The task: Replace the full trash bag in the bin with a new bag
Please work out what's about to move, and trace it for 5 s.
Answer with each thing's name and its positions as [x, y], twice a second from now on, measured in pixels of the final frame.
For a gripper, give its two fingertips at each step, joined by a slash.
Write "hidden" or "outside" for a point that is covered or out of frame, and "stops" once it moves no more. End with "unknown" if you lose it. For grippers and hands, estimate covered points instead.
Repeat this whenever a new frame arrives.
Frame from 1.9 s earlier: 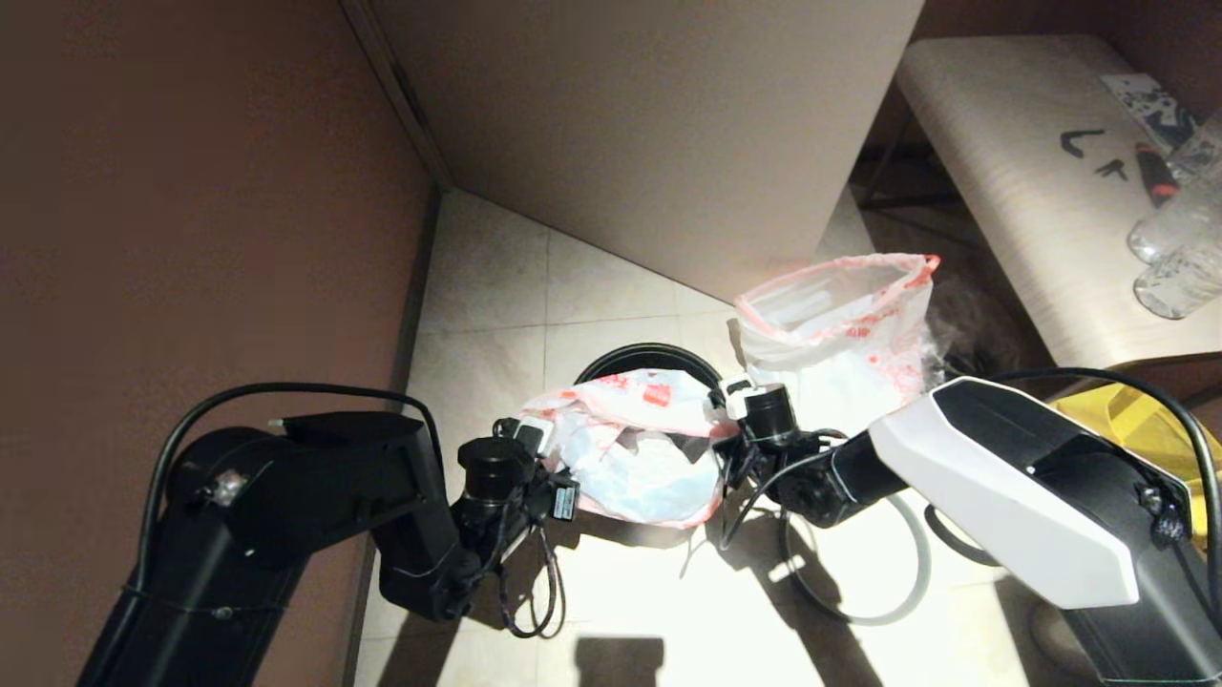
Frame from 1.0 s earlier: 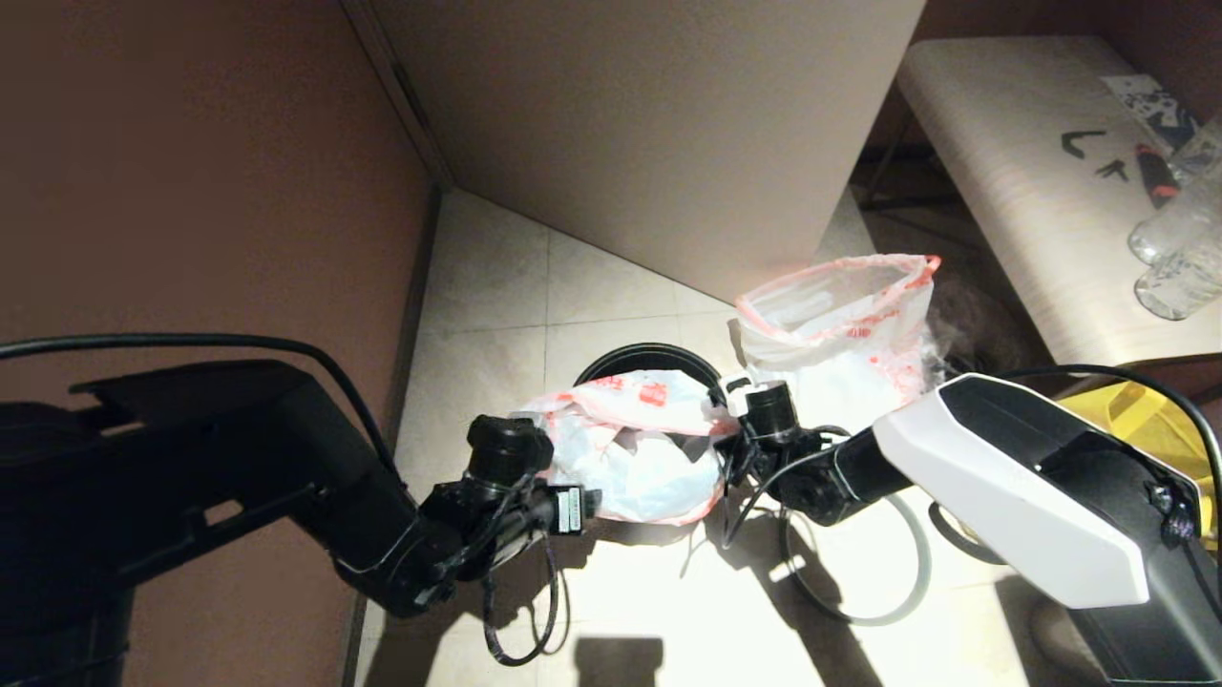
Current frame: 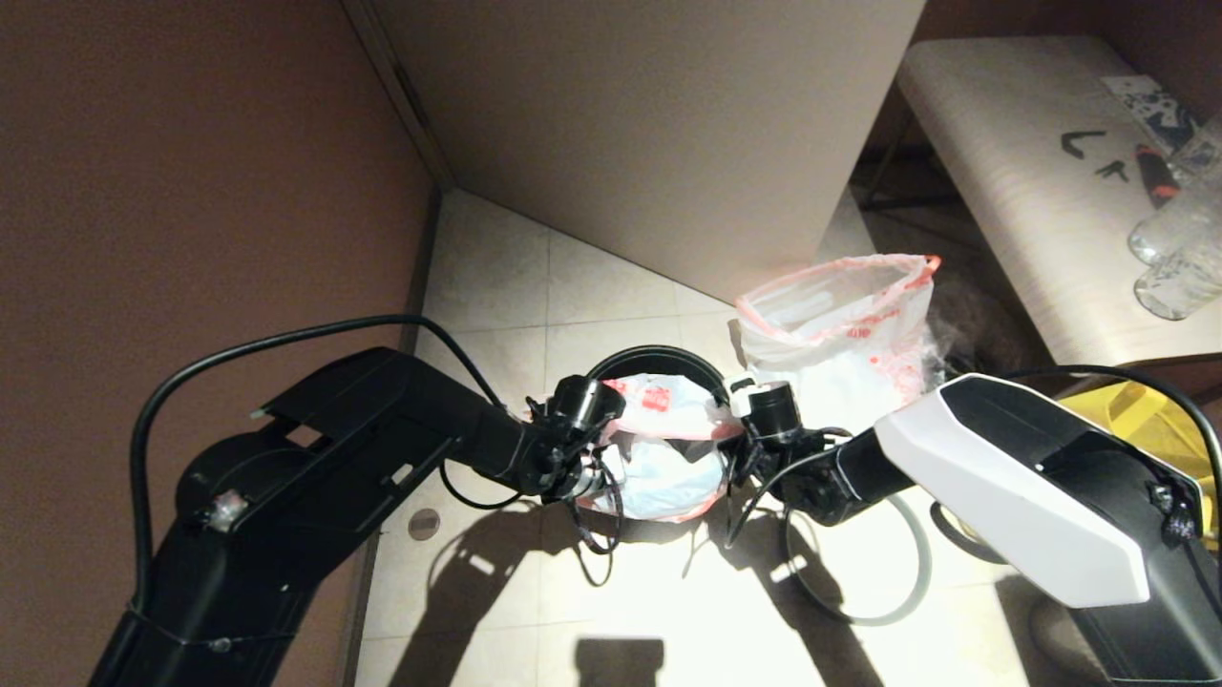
white plastic bag with red print: [632, 447] [619, 450] [606, 453] [593, 457] [585, 461] [588, 456] [594, 451] [600, 452] stops
black round trash bin: [649, 437] [634, 433] [619, 429] [605, 426] [604, 431] [609, 432] [614, 438] stops
robot's left gripper: [591, 481]/[603, 479] [595, 467]/[606, 464] [576, 439]/[587, 435] [544, 475]/[555, 470] [540, 469]/[551, 464] stops
robot's right gripper: [744, 432]/[745, 432] [735, 439]/[736, 438] [710, 429]/[711, 428] [681, 450]/[682, 450] [659, 471]/[687, 459] [658, 481]/[711, 461] [671, 471]/[734, 452] [668, 481]/[734, 472] [653, 481]/[713, 488] [660, 492]/[708, 503] [683, 476]/[720, 478]

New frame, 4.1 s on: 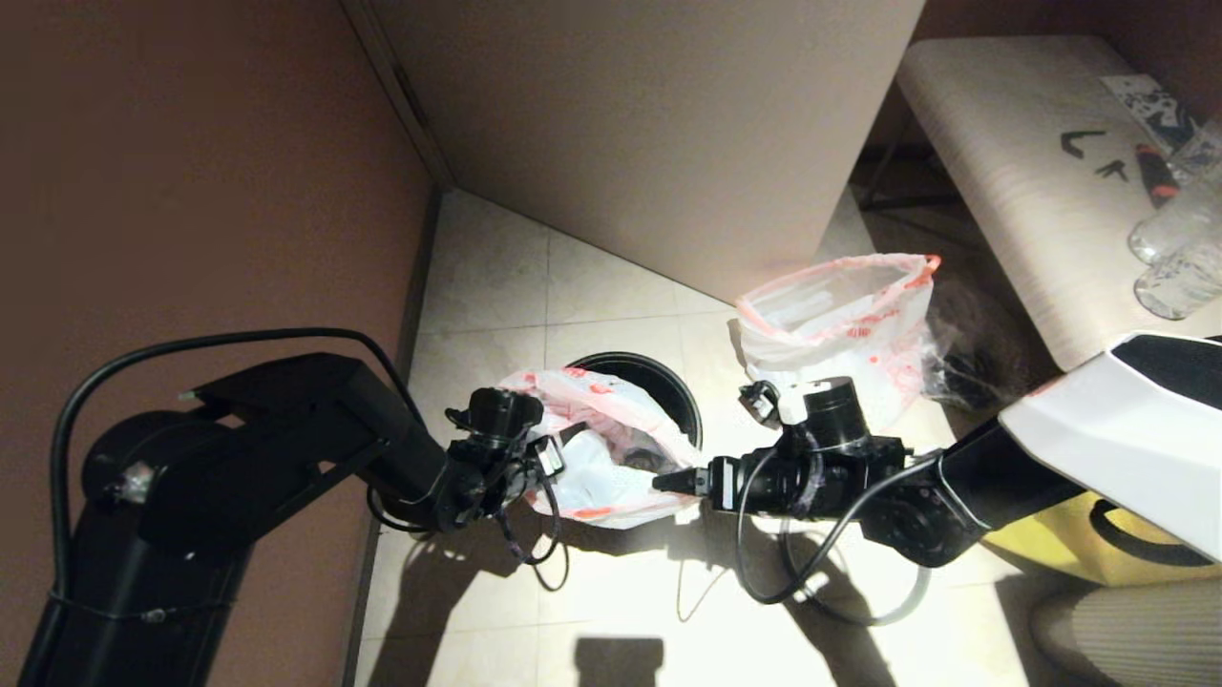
robot's right gripper: [654, 482]/[712, 490] [663, 491]/[710, 501] [682, 484]/[717, 483] [667, 506]/[668, 506] [667, 548]/[668, 548] [669, 534]/[671, 534] [681, 524]/[682, 523] [692, 522]/[694, 522] [708, 475]/[710, 475] [717, 470]/[719, 470] [718, 485]/[720, 484]

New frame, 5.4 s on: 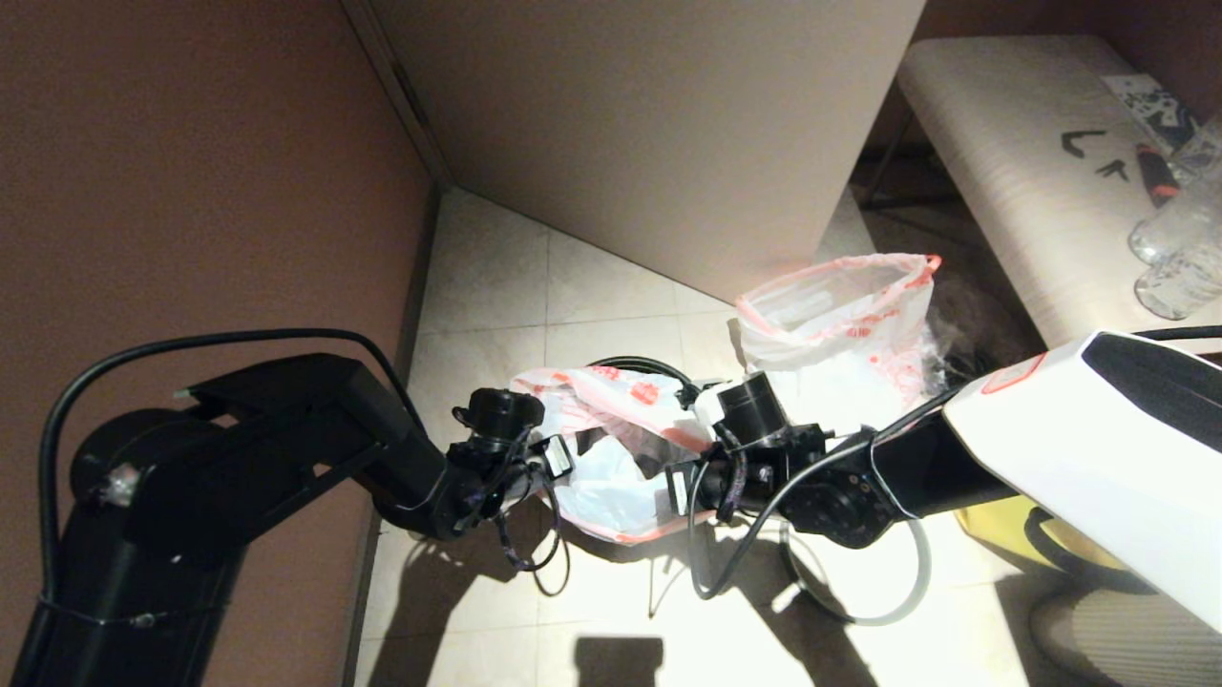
white plastic bag with red print: [624, 452] [624, 452] [628, 452] [636, 457] [642, 459] [647, 462] [652, 471] [653, 475] [651, 475] [659, 483] [670, 519]
black round trash bin: [626, 450] [626, 452] [628, 454] [634, 459] [641, 464] [646, 469] [649, 474] [647, 475] [647, 475] [651, 484] [666, 519]
robot's left gripper: [551, 461]/[557, 458] [551, 463]/[558, 460] [556, 465]/[563, 462] [563, 467]/[570, 464] [567, 472]/[574, 470] [571, 478]/[578, 476] [571, 480]/[578, 478] [569, 478]/[576, 476] [569, 471]/[576, 469] [569, 471]/[576, 470] [585, 495]/[592, 494]
robot's right gripper: [682, 473]/[683, 473] [689, 426]/[691, 426] [706, 395]/[707, 395] [718, 396]/[719, 396] [723, 389]/[724, 389] [727, 389]/[728, 389] [756, 403]/[757, 403] [750, 435]/[751, 435] [749, 452]/[750, 452] [763, 427]/[765, 427] [688, 415]/[689, 415]

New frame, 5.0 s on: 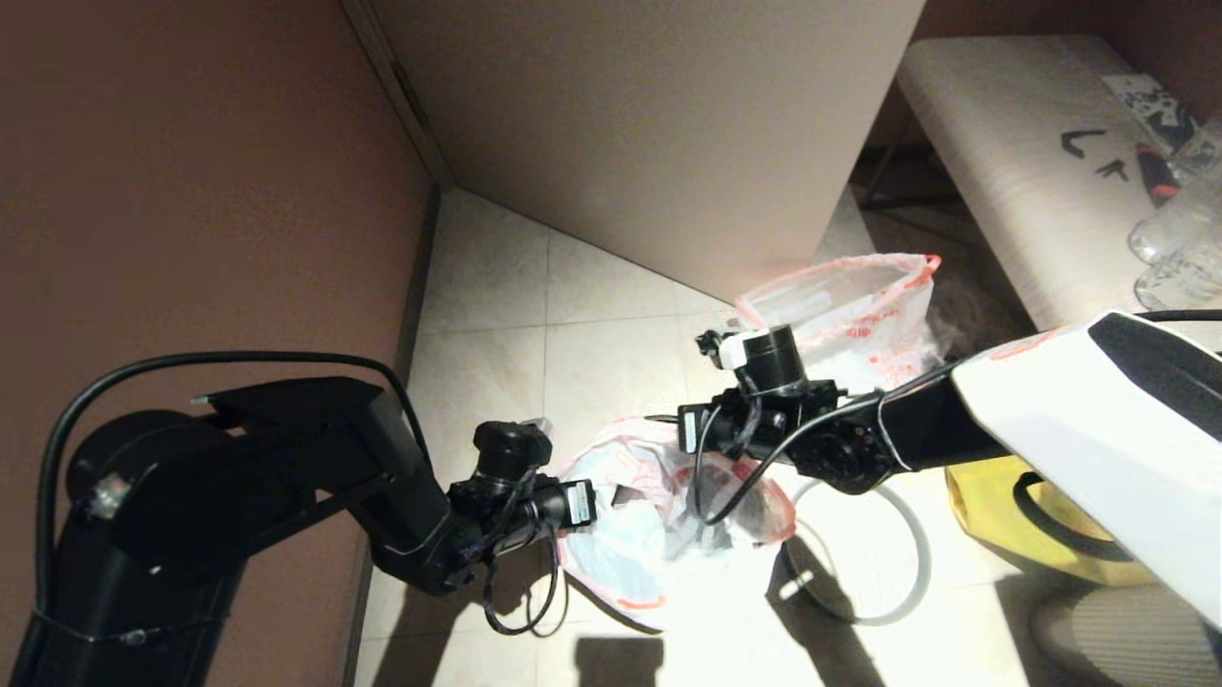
white plastic bag with red print: [670, 519] [672, 519] [674, 521] [677, 517] [677, 514] [676, 512] [675, 511] [667, 495] [651, 459] [640, 438] [631, 428]
black round trash bin: [666, 519] [668, 521] [668, 521] [668, 520] [668, 518] [668, 517] [668, 516] [662, 500] [647, 466] [637, 446] [630, 434]
robot's left gripper: [585, 495]/[592, 494] [587, 496]/[594, 495] [588, 498]/[595, 497] [589, 499]/[596, 498] [589, 492]/[596, 491] [588, 492]/[595, 492] [587, 492]/[594, 492] [586, 492]/[593, 491] [576, 467]/[583, 466] [561, 432]/[567, 430] [555, 431]/[561, 428]
robot's right gripper: [688, 415]/[689, 415] [660, 436]/[661, 436] [642, 428]/[643, 428] [656, 409]/[657, 409] [687, 399]/[689, 399] [726, 404]/[726, 404] [750, 447]/[751, 447] [752, 453]/[753, 453] [790, 445]/[791, 445] [757, 466]/[758, 466] [694, 437]/[709, 439]

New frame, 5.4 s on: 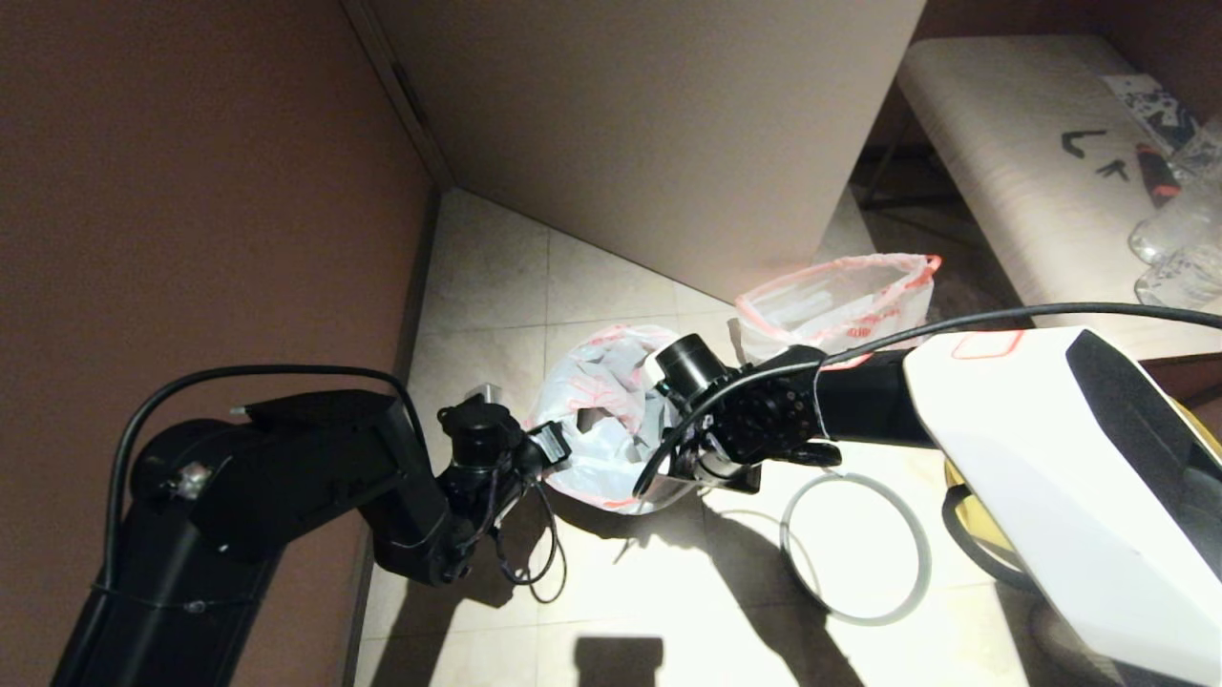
robot's right gripper: [668, 462]/[718, 472] [653, 464]/[718, 478] [680, 460]/[697, 464] [702, 475]/[703, 475] [686, 496]/[687, 496] [690, 479]/[692, 480] [678, 496]/[725, 498] [695, 513]/[769, 514] [656, 508]/[731, 517] [685, 499]/[730, 505] [679, 479]/[681, 479]

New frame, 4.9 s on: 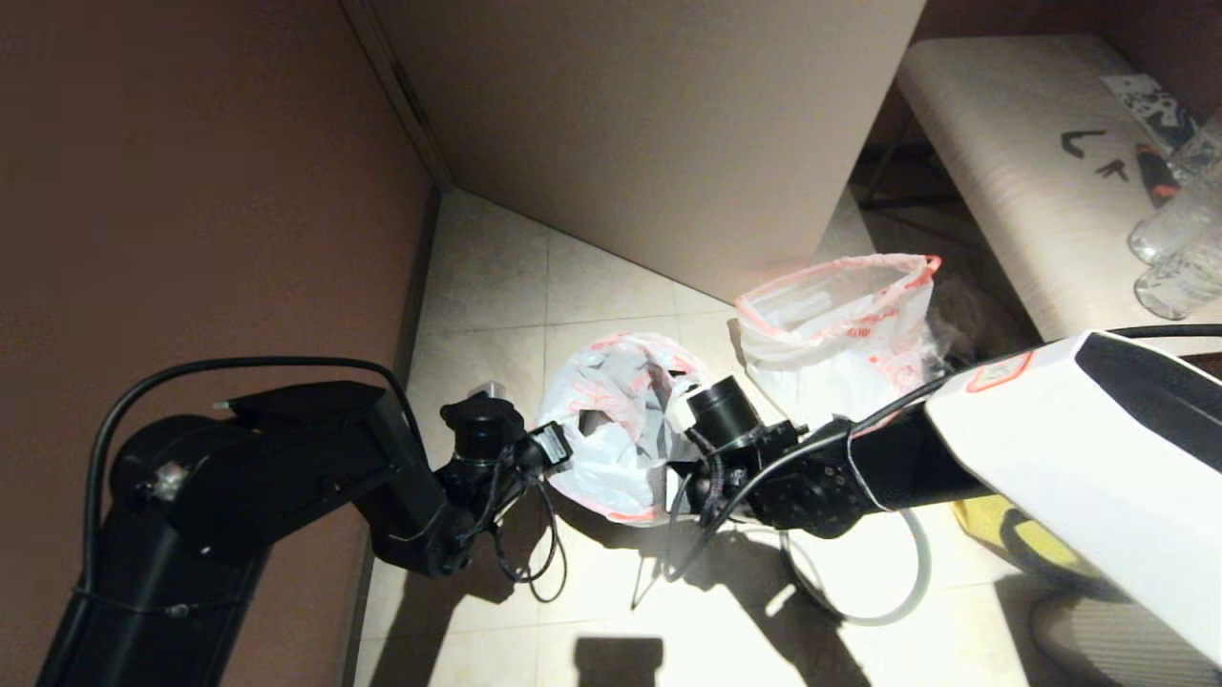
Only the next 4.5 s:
white plastic bag with red print: [628, 429] [628, 431] [628, 433] [625, 437] [621, 445] [630, 454] [641, 463] [643, 466] [634, 463] [628, 462]
black round trash bin: [628, 433] [628, 433] [628, 433] [630, 435] [632, 438] [637, 449] [642, 460] [642, 465] [635, 464] [630, 464]
robot's left gripper: [554, 433]/[560, 430] [554, 432]/[560, 429] [554, 432]/[560, 429] [554, 435]/[560, 432] [554, 439]/[561, 437] [560, 443]/[566, 441] [560, 459]/[577, 453] [557, 477]/[600, 468] [534, 462]/[585, 458] [527, 431]/[556, 425]
robot's right gripper: [688, 483]/[689, 483] [680, 505]/[682, 505] [680, 517]/[681, 517] [672, 520]/[673, 520] [662, 547]/[663, 547] [706, 530]/[707, 530] [739, 468]/[741, 468] [745, 456]/[747, 456] [745, 465]/[747, 465] [729, 454]/[731, 454]

